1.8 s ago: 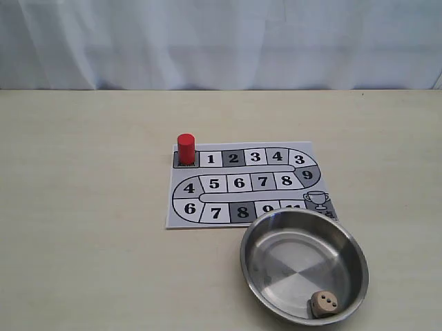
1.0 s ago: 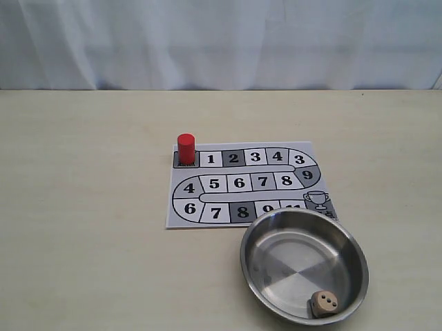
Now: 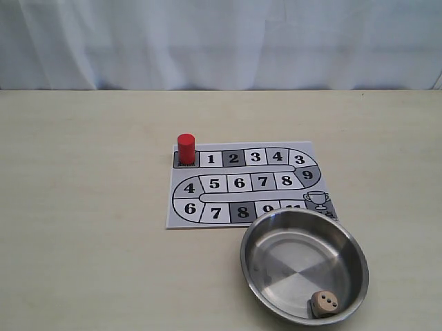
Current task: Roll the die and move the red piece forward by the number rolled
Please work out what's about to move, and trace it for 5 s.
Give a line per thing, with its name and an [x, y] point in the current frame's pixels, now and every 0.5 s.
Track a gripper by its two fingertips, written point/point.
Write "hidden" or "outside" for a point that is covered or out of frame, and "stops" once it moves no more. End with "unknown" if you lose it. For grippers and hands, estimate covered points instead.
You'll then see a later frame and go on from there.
wooden die: [324, 303] [324, 303] [324, 303] [324, 303] [324, 303] hidden hidden hidden hidden [396, 170] [369, 176]
robot's right gripper: outside outside [319, 232]/[351, 200] [305, 270]/[340, 248] [307, 298]/[334, 283] [305, 305]/[332, 291] [307, 316]/[333, 302] [301, 304]/[326, 291] [301, 227]/[327, 217] [380, 168]/[408, 165] [399, 183]/[427, 180]

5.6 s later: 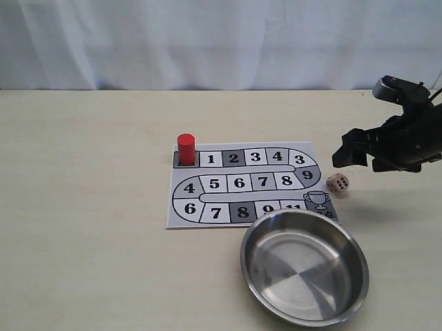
wooden die: [338, 183] [314, 185] [300, 186] stops
red cylindrical game piece: [186, 149] [186, 149] [186, 149] [186, 149] [186, 149] [186, 149] [186, 149] [186, 149] [186, 150] [184, 143] [203, 146]
robot's right gripper: [336, 160]/[374, 165] [339, 157]/[378, 161] [340, 158]/[379, 161] [314, 159]/[351, 155] [240, 140]/[278, 130] [179, 126]/[220, 112] [162, 142]/[199, 133] [165, 148]/[198, 134] [173, 144]/[193, 137] [173, 137]/[191, 131] [195, 126]/[212, 119]

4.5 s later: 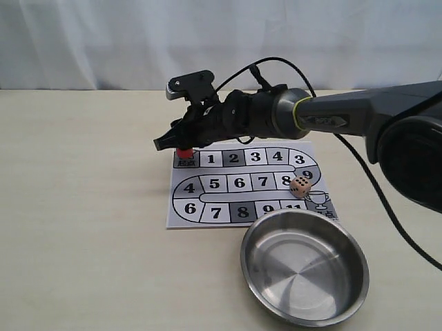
red cylindrical game piece: [184, 143] [203, 146] [212, 137] [231, 132] [232, 142] [241, 134] [255, 139] [262, 135] [270, 133] [277, 144] [284, 133]
robot's right gripper: [173, 137]/[191, 131] [195, 126]/[212, 119] [196, 137]/[213, 130] [220, 126]/[238, 121] [222, 142]/[239, 138] [225, 124]/[243, 120] [244, 125]/[261, 120] [252, 140]/[269, 136] [258, 123]/[276, 115] [266, 142]/[284, 140] [271, 124]/[290, 122]

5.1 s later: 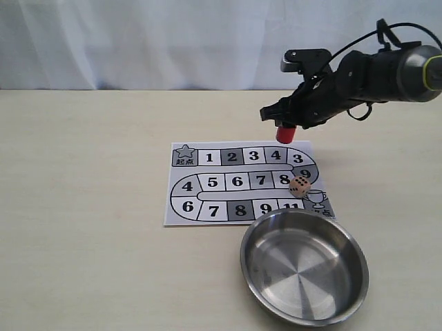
red cylindrical game piece: [287, 129] [296, 148] [300, 128] [307, 144] [314, 160] [306, 164] stops
robot's right gripper: [278, 121]/[297, 119] [287, 144]/[305, 143] [291, 121]/[310, 119] [302, 147]/[322, 146] [305, 152]/[325, 151] [296, 158]/[316, 157] [294, 158]/[318, 157] [292, 144]/[323, 142] [322, 141]/[326, 141] [381, 171]/[384, 170] [392, 170]/[395, 169]

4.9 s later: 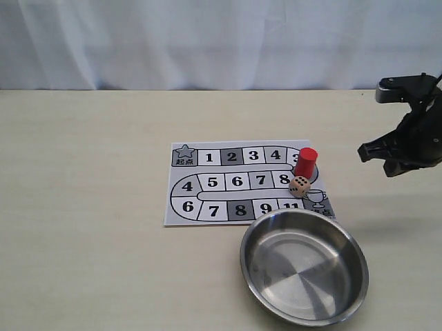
robot's right gripper: [390, 169]/[392, 169] [430, 136]/[433, 135] outside outside outside outside [338, 37]/outside outside outside outside outside

